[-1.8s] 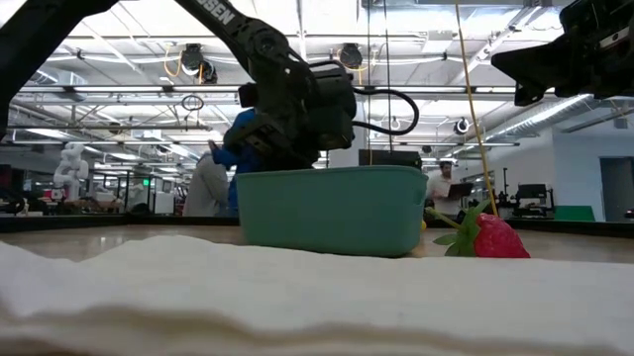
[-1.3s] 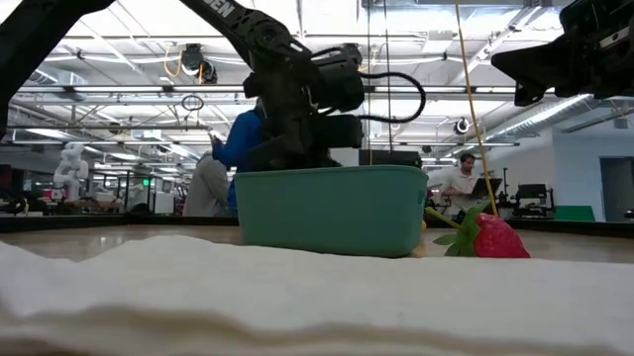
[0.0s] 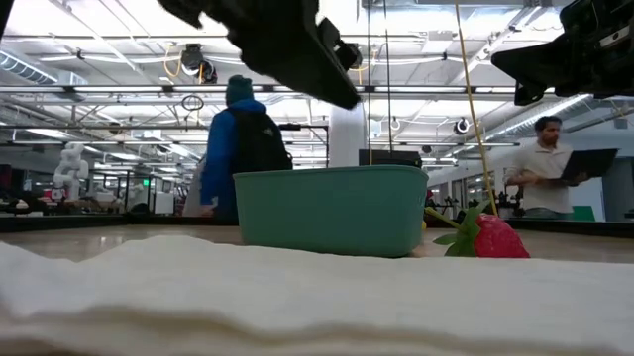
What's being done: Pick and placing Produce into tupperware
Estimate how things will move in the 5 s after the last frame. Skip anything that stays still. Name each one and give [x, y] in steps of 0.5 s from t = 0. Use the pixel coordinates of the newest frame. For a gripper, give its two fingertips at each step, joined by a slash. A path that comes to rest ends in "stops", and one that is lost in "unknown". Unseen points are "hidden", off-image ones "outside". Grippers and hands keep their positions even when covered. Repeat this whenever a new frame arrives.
robot's left gripper: [357, 97]/[357, 97] [359, 97]/[359, 97] [370, 163]/[370, 163] [373, 172]/[373, 172] [384, 171]/[384, 171] [391, 168]/[391, 168] [392, 165]/[392, 165] outside outside outside [203, 49]/[203, 49]

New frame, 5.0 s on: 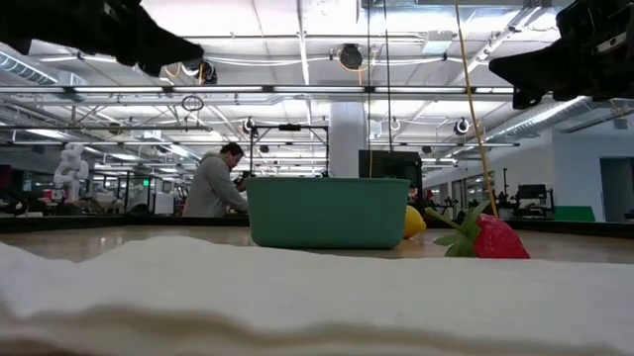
robot's left gripper: [203, 49]/[203, 49] [196, 85]/[196, 85] [190, 90]/[190, 90] [182, 86]/[182, 86] [183, 98]/[183, 98] stops
robot's right gripper: [491, 75]/[491, 75] [491, 75]/[491, 75] [491, 75]/[491, 75] [491, 76]/[491, 76] [491, 77]/[491, 77] [491, 75]/[491, 75] [472, 76]/[472, 76] [434, 72]/[434, 72] [397, 85]/[397, 85] [375, 92]/[375, 92] [368, 108]/[368, 108]

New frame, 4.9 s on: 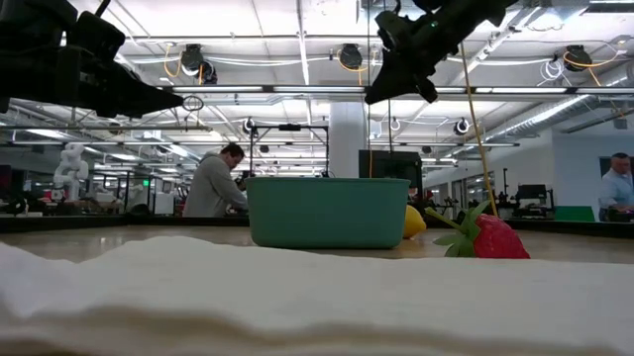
robot's right gripper: [368, 104]/[368, 104] [372, 115]/[372, 115] [390, 118]/[390, 118] [399, 149]/[399, 149] [401, 161]/[402, 162] [394, 153]/[404, 163] [403, 165]/[421, 176] [398, 182]/[420, 196] [396, 207]/[418, 218] [398, 226]/[418, 234] [402, 228]/[414, 233]

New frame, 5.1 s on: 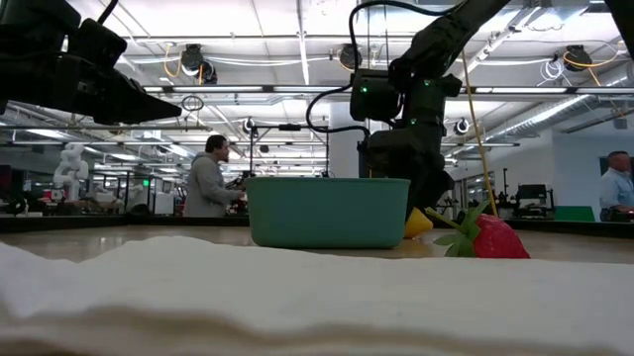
yellow lemon: [411, 222] [407, 200] [395, 165] [391, 149] [382, 123] [371, 93] [364, 81] [356, 68] [353, 81] [353, 111] [353, 137]
robot's right gripper: [402, 227]/[414, 233] [398, 205]/[409, 213] [389, 166]/[400, 179] [385, 151]/[395, 165] [375, 114]/[383, 131] [369, 91]/[374, 110] [367, 73]/[370, 94] [356, 54]/[357, 78] [351, 90]/[354, 113] [350, 115]/[349, 137] [351, 130]/[346, 149]

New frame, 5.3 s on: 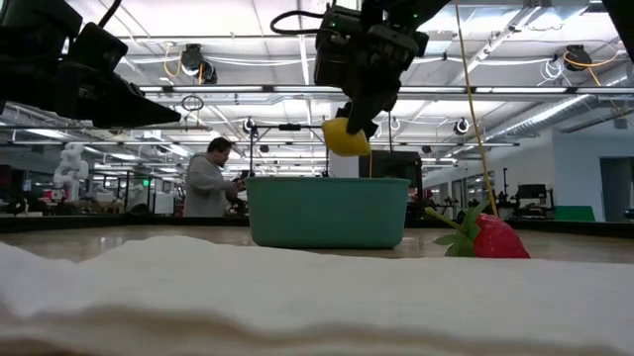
green plastic container: [328, 213] [328, 213] [328, 213] [328, 213] [328, 213] [328, 213] [329, 213] [329, 213] [329, 213] [336, 213] [346, 213]
yellow lemon: [347, 137] [353, 164] [351, 173] [350, 179] [348, 178] [352, 191] hidden hidden hidden hidden hidden
robot's right gripper: [350, 135]/[343, 154] [360, 163]/[349, 183] [364, 175]/[347, 190] [365, 184]/[345, 196] [361, 183]/[343, 195] [366, 198]/[345, 206] [375, 211]/[354, 219] [369, 212]/[347, 217] [366, 215]/[345, 220] [371, 227]/[349, 231] [373, 236]/[351, 237]

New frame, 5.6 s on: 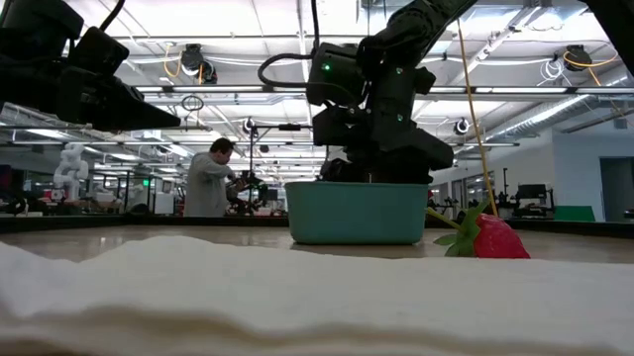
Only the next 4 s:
robot's right gripper: [375, 240]/[345, 239] [376, 236]/[346, 233] [372, 201]/[350, 201] [360, 201]/[359, 201] [369, 202]/[369, 202] [358, 177]/[358, 177] [351, 134]/[351, 134] [350, 73]/[350, 73] [381, 45]/[381, 45]

